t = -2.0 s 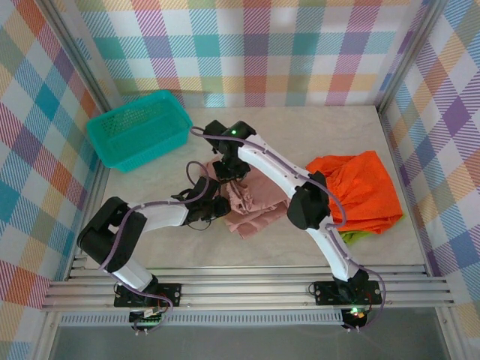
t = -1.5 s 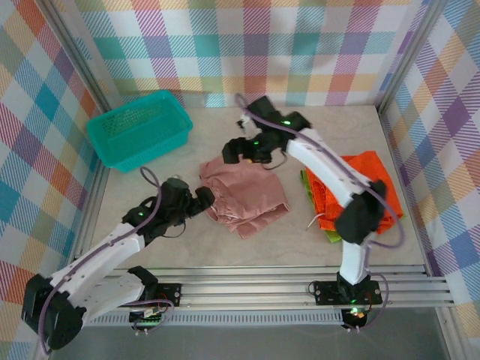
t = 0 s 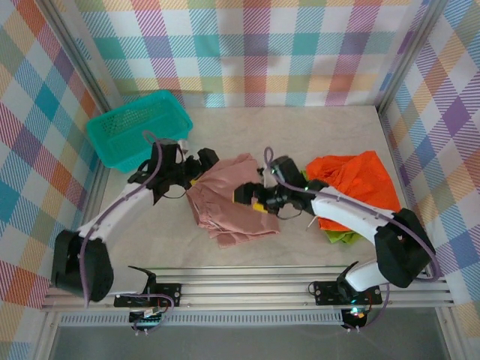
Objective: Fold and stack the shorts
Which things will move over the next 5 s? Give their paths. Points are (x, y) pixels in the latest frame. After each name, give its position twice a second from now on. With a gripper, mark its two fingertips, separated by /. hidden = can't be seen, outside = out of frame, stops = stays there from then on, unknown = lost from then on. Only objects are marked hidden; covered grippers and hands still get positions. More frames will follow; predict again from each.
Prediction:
pink shorts: (233, 202) (237, 202) (238, 202) (235, 204) (233, 205) (233, 205) (234, 204) (233, 204) (247, 198) (275, 193) (306, 187)
robot's left gripper: (201, 175)/(217, 160) (213, 217)/(229, 201) (212, 220)/(228, 205) (201, 222)/(220, 209) (205, 207)/(226, 195) (204, 219)/(225, 208) (205, 217)/(225, 206) (206, 217)/(225, 205) (193, 206)/(213, 193) stops
robot's right gripper: (235, 199)/(253, 206) (230, 145)/(246, 157) (229, 161)/(245, 173) (238, 157)/(256, 164) (256, 183)/(276, 187) (253, 193)/(268, 197) (247, 197)/(260, 202) (247, 202)/(249, 203) (259, 189)/(261, 189) (287, 179)/(288, 179) (310, 164)/(312, 164)

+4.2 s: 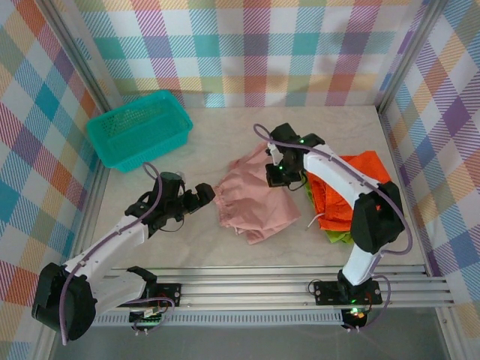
pink shorts: (257, 194) (288, 192) (318, 183) (344, 177) (352, 180) (352, 183) (355, 187) stops
robot's left gripper: (191, 206)/(211, 193) (193, 205)/(213, 192) (194, 206)/(213, 193) (195, 207)/(214, 194) (196, 209)/(215, 196) (196, 208)/(215, 195) (195, 208)/(215, 195) (195, 207)/(214, 194) (192, 208)/(212, 194) (183, 207)/(204, 194) (150, 179)/(178, 171)
robot's right gripper: (272, 184)/(273, 184) (297, 174)/(298, 174) (323, 157)/(324, 157) (359, 164)/(360, 164) (379, 174)/(401, 169) (345, 151)/(372, 161) (326, 186)/(337, 205) (325, 168)/(335, 186) (314, 141)/(325, 157) (317, 150)/(327, 166) (313, 159)/(334, 162)

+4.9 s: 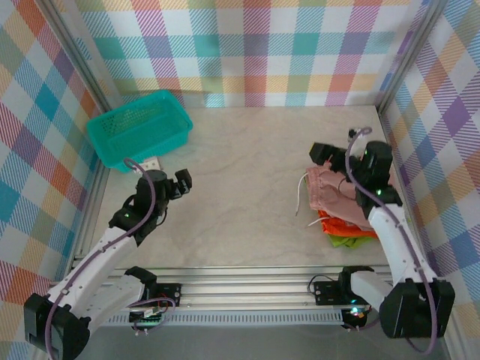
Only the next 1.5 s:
robot's left gripper: (155, 181)/(182, 172) (145, 182)/(172, 176) (137, 175)/(163, 167) (142, 183)/(168, 177)
robot's right gripper: (313, 145)/(333, 149) (311, 180)/(335, 179) (310, 177)/(334, 173) (313, 173)/(337, 170)

